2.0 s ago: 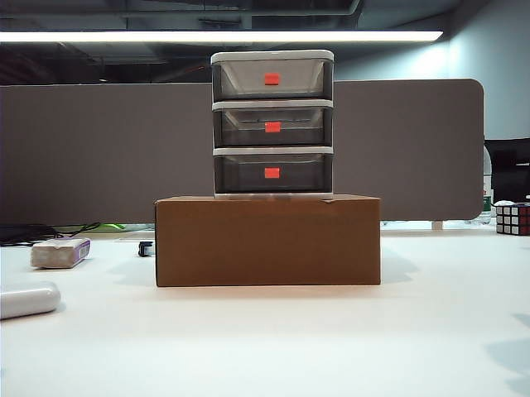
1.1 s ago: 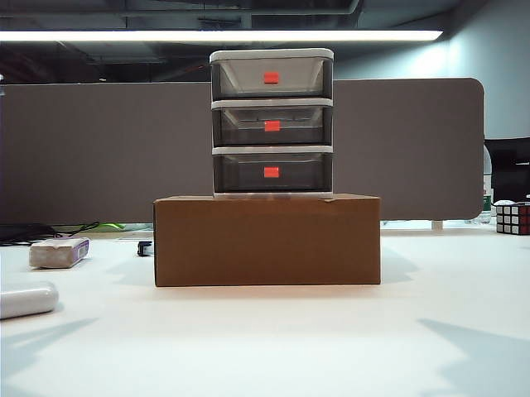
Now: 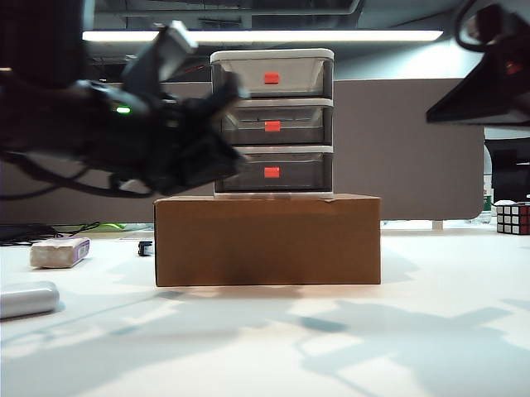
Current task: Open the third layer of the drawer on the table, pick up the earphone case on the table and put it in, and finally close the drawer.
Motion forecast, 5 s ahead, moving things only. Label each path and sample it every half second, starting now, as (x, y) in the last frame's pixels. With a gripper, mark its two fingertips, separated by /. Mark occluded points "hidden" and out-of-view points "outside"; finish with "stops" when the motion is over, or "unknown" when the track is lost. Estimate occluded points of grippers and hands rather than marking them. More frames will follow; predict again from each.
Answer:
robot's left gripper: (246, 166)/(248, 165) (280, 145)/(282, 144) (250, 169)/(278, 165) (254, 180)/(281, 174) (256, 183)/(283, 176) (257, 176)/(284, 170) (259, 181)/(286, 177) (258, 179)/(285, 176) (264, 175)/(281, 173) (270, 173)/(274, 173) (278, 171)/(281, 171)
robot's right gripper: (429, 119)/(429, 119) (396, 154)/(396, 154) (372, 144)/(372, 144) (372, 145)/(372, 145) (372, 145)/(372, 145) (372, 145)/(372, 145) (372, 147)/(372, 147) (372, 147)/(372, 147) (372, 147)/(372, 147) (359, 129)/(359, 129) (322, 118)/(322, 118)

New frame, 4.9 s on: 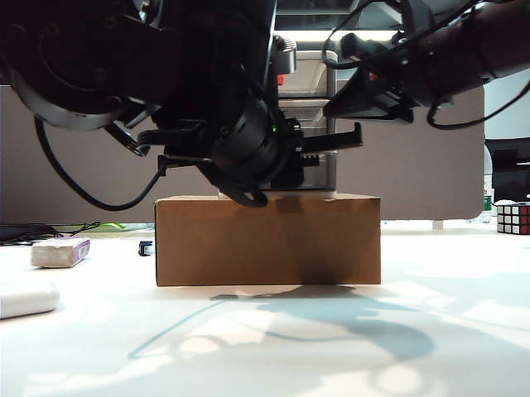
white earphone case: (25, 300) (25, 300) (25, 300) (25, 300) (25, 300) (25, 300) (25, 300) (27, 301) (27, 302) (29, 281) (126, 128)
robot's left gripper: (277, 172)/(281, 172) (280, 172)/(284, 172) (280, 183)/(284, 183) (244, 147)/(271, 144) (123, 127)/(139, 126) (40, 196)/(65, 197) (7, 244)/(37, 263) (9, 278)/(31, 292) (27, 303)/(48, 317) (38, 298)/(51, 303) (129, 142)/(141, 140)
robot's right gripper: (325, 117)/(325, 117) (317, 124)/(317, 124) (315, 119)/(315, 119) (315, 123)/(315, 123) (311, 133)/(311, 133) (326, 97)/(326, 97) (336, 106)/(336, 106) (339, 108)/(339, 108) (339, 110)/(339, 110) (341, 108)/(341, 108) (345, 96)/(345, 96)

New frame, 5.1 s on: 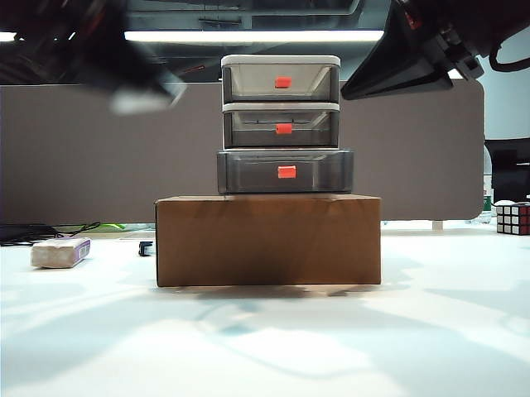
white earphone case: (147, 95) (260, 112) (266, 134) (266, 148) (265, 170) (263, 179) stops
robot's left gripper: (157, 101)/(170, 98) (264, 106)/(280, 107) (270, 137)/(287, 140) (263, 138)/(295, 140) (247, 141)/(249, 140) (257, 176)/(258, 176) (254, 158)/(255, 158) (98, 22)/(100, 20) outside (2, 147)/(5, 147) outside
robot's right gripper: (346, 95)/(346, 95) (354, 75)/(354, 75) (358, 75)/(358, 75) (358, 76)/(358, 76) (358, 77)/(358, 77) (358, 77)/(358, 77) (362, 77)/(362, 77) outside outside outside outside

